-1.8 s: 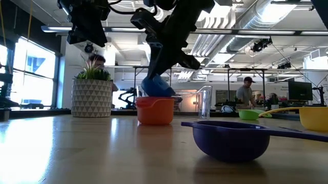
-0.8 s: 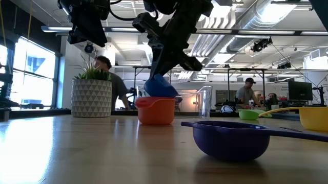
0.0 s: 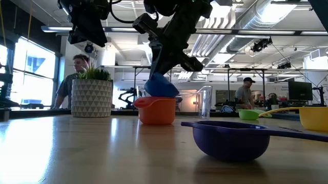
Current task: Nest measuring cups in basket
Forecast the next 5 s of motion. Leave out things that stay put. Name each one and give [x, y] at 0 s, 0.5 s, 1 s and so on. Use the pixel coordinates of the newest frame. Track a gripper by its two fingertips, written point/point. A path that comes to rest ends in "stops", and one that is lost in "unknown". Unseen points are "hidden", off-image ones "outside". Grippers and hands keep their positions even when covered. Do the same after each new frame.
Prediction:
blue measuring cup: [161, 87] [159, 105] [158, 106] [158, 106] [158, 106] [157, 106] [156, 106] stops
robot's left gripper: [104, 46]/[105, 44] [104, 46]/[105, 44] [104, 46]/[105, 43] [104, 46]/[105, 43] [104, 46]/[105, 43] [100, 48]/[101, 45] [102, 66]/[103, 63] [106, 88]/[108, 85] [116, 105]/[118, 102] [120, 108]/[122, 105] [117, 98]/[119, 94]
robot's right gripper: [152, 79]/[154, 81] [149, 75]/[156, 79] [179, 74]/[187, 77] [183, 99]/[192, 101] [174, 103]/[183, 106] [166, 101]/[175, 104] [165, 100]/[174, 103] [162, 100]/[172, 103] [161, 99]/[171, 102] [163, 100]/[172, 103] [158, 97]/[167, 101]

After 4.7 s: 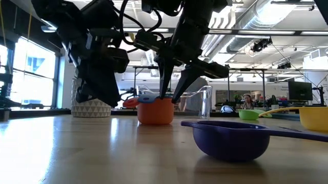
robot's left gripper: [116, 105]/[118, 102] [115, 104]/[116, 101] [110, 99]/[111, 97] [120, 110]/[121, 107] [123, 111]/[124, 109] [126, 108]/[127, 105] [117, 98]/[118, 95] [118, 47]/[118, 43] [109, 24]/[109, 19] [103, 22]/[103, 17] [104, 25]/[104, 21]
robot's right gripper: [163, 99]/[172, 103] [154, 99]/[164, 102] [154, 99]/[164, 103] [155, 100]/[165, 104] [153, 99]/[163, 103] [150, 99]/[159, 103] [151, 82]/[160, 86] [178, 54]/[186, 57] [216, 44]/[223, 45] [269, 54]/[279, 52] [326, 66]/outside

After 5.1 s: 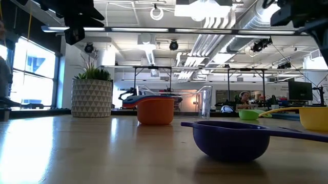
yellow measuring cup: [311, 118] [311, 118] [311, 118] [311, 118] [311, 118] [305, 112] [260, 85] [198, 56] [168, 47] [153, 57] [154, 78]
robot's left gripper: [104, 26]/[104, 21] [105, 28]/[106, 24] [106, 30]/[107, 26] [107, 31]/[107, 27] [107, 31]/[108, 27] [107, 31]/[108, 27] [104, 33]/[106, 29] [103, 32]/[105, 28] [104, 31]/[106, 27] [108, 27]/[110, 23] [107, 28]/[109, 24]
robot's right gripper: outside outside outside [321, 104]/[322, 103] outside outside [257, 79]/[257, 79] [194, 49]/[194, 49] [168, 39]/[168, 39] [162, 57]/[162, 57] [165, 85]/[165, 85]

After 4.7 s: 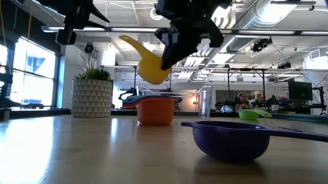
yellow measuring cup: [151, 65] [156, 86] [155, 92] [155, 99] [154, 103] stops
robot's left gripper: [108, 28]/[109, 24] [107, 28]/[109, 24] [107, 29]/[109, 24] [107, 29]/[109, 25] [106, 62]/[108, 59] [109, 88]/[111, 85] [112, 105]/[115, 103] [124, 109]/[127, 107] [127, 106]/[130, 103] stops
robot's right gripper: [162, 69]/[162, 69] [168, 88]/[168, 88] [172, 90]/[169, 89] [172, 89]/[170, 89] [168, 58]/[168, 59] [169, 51]/[171, 53] [169, 52]/[172, 54] [170, 52]/[172, 54] [179, 55]/[182, 57] [178, 75]/[182, 77] [159, 49]/[164, 53]

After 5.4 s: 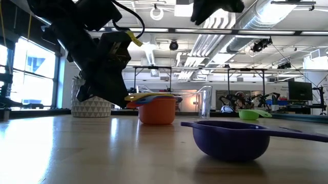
robot's left gripper: [126, 106]/[128, 103] [126, 106]/[129, 103] [127, 106]/[130, 104] [129, 106]/[132, 104] [130, 106]/[132, 103] [133, 103]/[135, 100] [135, 107]/[138, 104] [144, 106]/[147, 103] [144, 105]/[147, 102] [136, 88]/[138, 85] [126, 55]/[127, 52]
robot's right gripper: [192, 23]/[195, 25] [210, 43]/[213, 45] [207, 65]/[210, 67] [180, 86]/[182, 88] [170, 99]/[172, 101] [168, 97]/[170, 99] [166, 97]/[169, 99] [168, 100]/[171, 102] [170, 99]/[172, 101] [189, 77]/[191, 79] [207, 54]/[208, 55]

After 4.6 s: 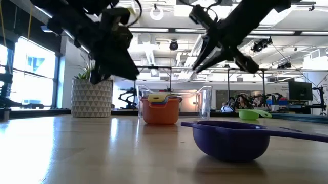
green measuring cup: [252, 114] [252, 114] [252, 114] [252, 114] [252, 114] [252, 114] [252, 113] [252, 105] [231, 74] [184, 51] [155, 37]
robot's left gripper: [135, 80]/[137, 77] [125, 52]/[126, 48] [113, 54]/[114, 51] [110, 60]/[112, 58] [109, 61]/[111, 60] [109, 61]/[111, 60] [109, 61]/[111, 60] [109, 61]/[111, 60] [110, 61]/[111, 59] [102, 66]/[103, 64] [100, 67]/[101, 66]
robot's right gripper: [193, 71]/[195, 73] [211, 54]/[212, 55] [224, 62]/[225, 62] [231, 77]/[236, 78] [238, 99]/[242, 99] [241, 109]/[245, 109] [246, 115]/[247, 115] [245, 104]/[245, 104] [223, 72]/[223, 72] [169, 42]/[169, 43] [147, 29]/[147, 29]

